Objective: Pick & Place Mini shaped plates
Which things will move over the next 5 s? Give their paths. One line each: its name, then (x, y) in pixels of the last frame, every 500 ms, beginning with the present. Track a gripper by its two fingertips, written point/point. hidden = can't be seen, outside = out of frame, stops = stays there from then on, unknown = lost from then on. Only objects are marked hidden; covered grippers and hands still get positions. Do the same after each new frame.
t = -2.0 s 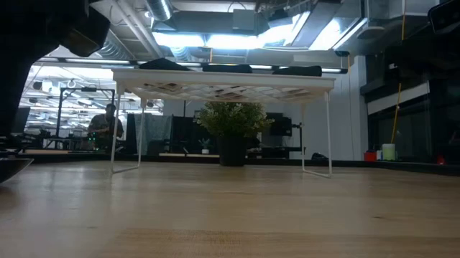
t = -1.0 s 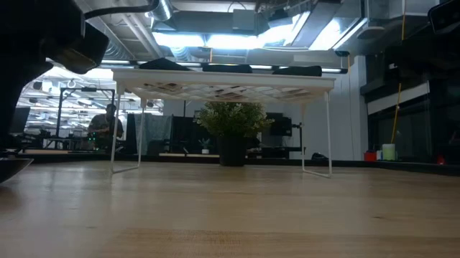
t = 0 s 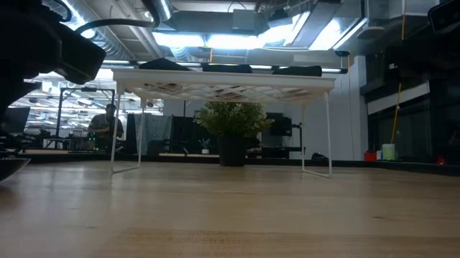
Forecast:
black leaf-shaped mini plate: (1, 170) (25, 154) (48, 138) (78, 119) (115, 91) (156, 40) (184, 7) (227, 3) (261, 6) (273, 16) (281, 19)
robot's left gripper: outside outside (8, 148)/(8, 148) (70, 97)/(70, 96) (91, 82)/(91, 82) (130, 18)/(130, 18) outside outside (243, 8)/(243, 8) (251, 23)/(251, 23) (258, 24)/(258, 24)

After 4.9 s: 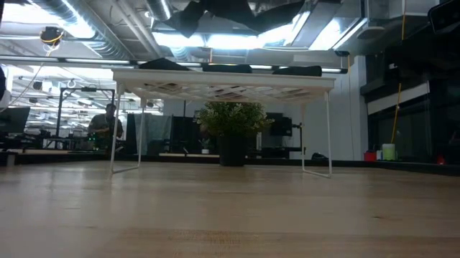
black leaf-shaped mini plate: (276, 16) (294, 32) (296, 62) (302, 63) (304, 46) (306, 42) (298, 50) (298, 57) (298, 67) hidden hidden
robot's left gripper: (255, 24)/(255, 24) (275, 29)/(275, 29) (274, 61)/(274, 61) (282, 64)/(282, 64) (282, 51)/(282, 51) (284, 46)/(284, 46) (274, 55)/(274, 55) (277, 53)/(277, 54) (275, 56)/(270, 61) (262, 34)/(258, 38) (214, 6)/(209, 7)

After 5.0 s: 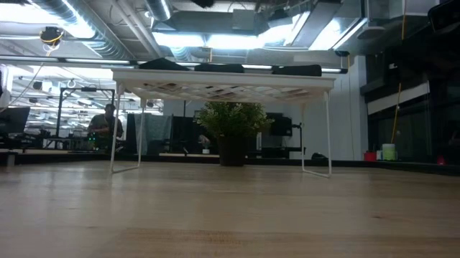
robot's left gripper: (214, 6)/(209, 7) outside outside outside outside outside outside outside outside outside outside

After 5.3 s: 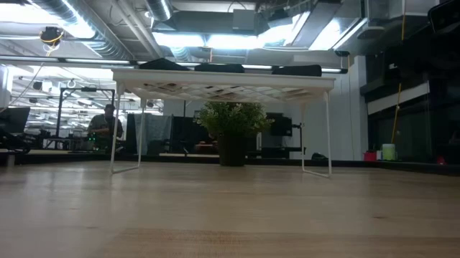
black scalloped mini plate: hidden hidden hidden hidden (184, 10) (211, 36) (214, 43) (218, 51) (221, 58) hidden hidden
robot's left gripper: outside outside outside outside (173, 4)/(173, 5) (200, 38)/(200, 38) (210, 45)/(209, 45) (214, 50)/(214, 50) (215, 52)/(215, 53) (214, 47)/(214, 48) (182, 12)/(180, 10)

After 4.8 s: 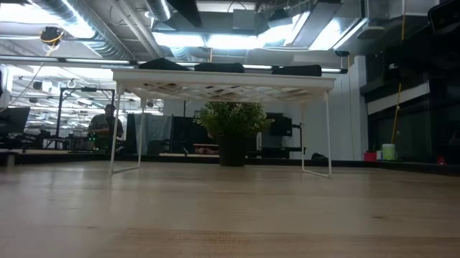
robot's left gripper: (202, 28)/(202, 28) outside outside outside outside outside outside outside outside outside outside

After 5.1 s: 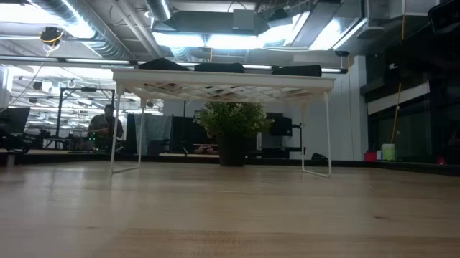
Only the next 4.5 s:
black star-shaped mini plate: hidden hidden hidden (140, 28) (155, 40) (161, 53) (163, 58) (163, 58) stops
robot's left gripper: outside outside (65, 40)/(65, 40) (130, 25)/(130, 25) (149, 36)/(149, 37) (154, 50)/(154, 50) (157, 57)/(157, 57) (156, 60)/(156, 60) (159, 57)/(154, 61) (159, 39)/(153, 43)

